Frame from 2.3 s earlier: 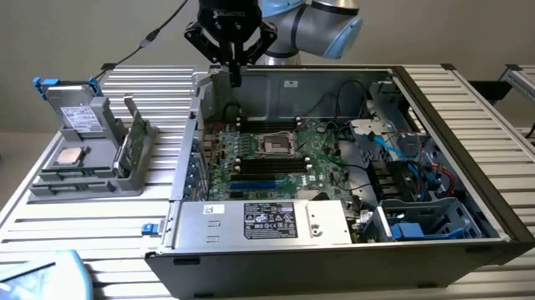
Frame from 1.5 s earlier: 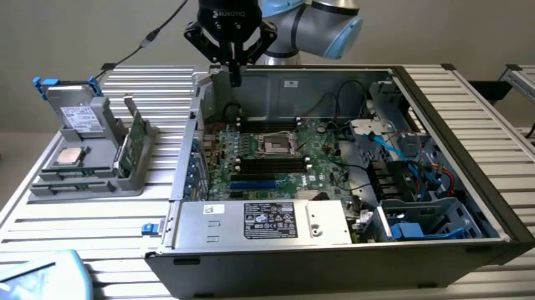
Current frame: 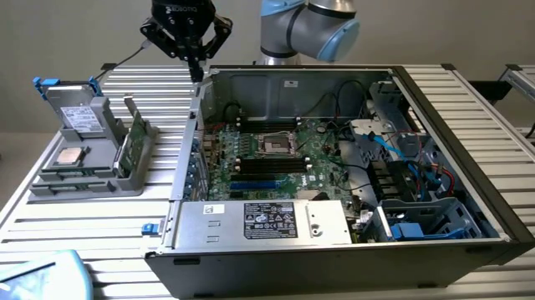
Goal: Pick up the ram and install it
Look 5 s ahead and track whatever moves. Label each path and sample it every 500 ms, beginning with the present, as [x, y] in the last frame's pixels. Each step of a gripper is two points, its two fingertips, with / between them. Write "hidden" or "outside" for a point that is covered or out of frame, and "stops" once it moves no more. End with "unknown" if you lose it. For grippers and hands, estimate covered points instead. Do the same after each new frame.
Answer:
gripper: [199, 77]/[199, 77] [185, 77]/[185, 77] [172, 78]/[171, 78] [158, 80]/[157, 80] [143, 81]/[143, 81] [129, 84]/[129, 84] [115, 86]/[115, 86] [101, 88]/[101, 88] [87, 91]/[87, 91] [73, 94]/[73, 94] [61, 99]/[60, 99]

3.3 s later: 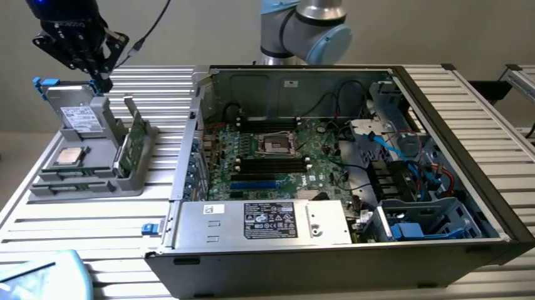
gripper: [107, 87]/[106, 87] [93, 90]/[92, 90] [79, 92]/[79, 92] [65, 97]/[65, 97] [54, 104]/[54, 104] [45, 109]/[44, 109] [44, 109]/[43, 109] stops

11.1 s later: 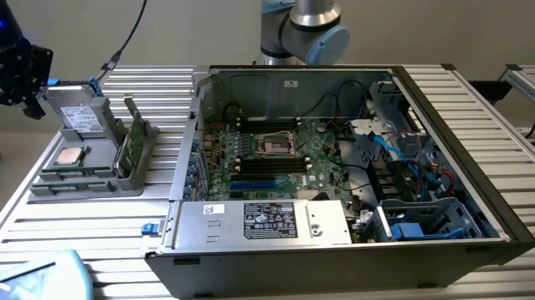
gripper: [36, 113]/[36, 114] [36, 114]/[35, 114] [35, 115]/[35, 115] [35, 115]/[35, 116] [35, 116]/[35, 116] [36, 117]/[36, 117] [36, 117]/[36, 117] [36, 117]/[36, 117] [37, 115]/[34, 119] [39, 113]/[33, 121] [40, 117]/[34, 126]

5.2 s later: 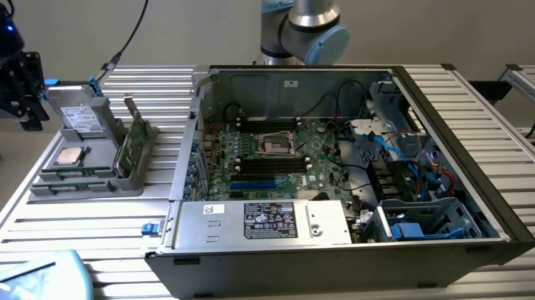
gripper: [40, 119]/[34, 127] [41, 123]/[35, 132] [43, 127]/[38, 136] [46, 131]/[41, 140] [48, 135]/[44, 144] [51, 139]/[46, 148] [53, 143]/[49, 152] [53, 148]/[49, 157] [54, 154]/[50, 162] [54, 159]/[51, 168] [55, 163]/[52, 172]

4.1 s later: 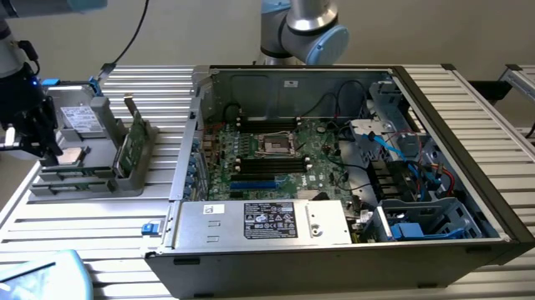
gripper: [54, 155]/[50, 163] [54, 160]/[51, 169] [56, 164]/[52, 173] [57, 168]/[54, 177] [60, 172]/[56, 181] [62, 175]/[59, 184] [64, 177]/[62, 185] [67, 179]/[64, 187] [70, 180]/[67, 188] [72, 180]/[70, 189] [74, 183]/[72, 191]

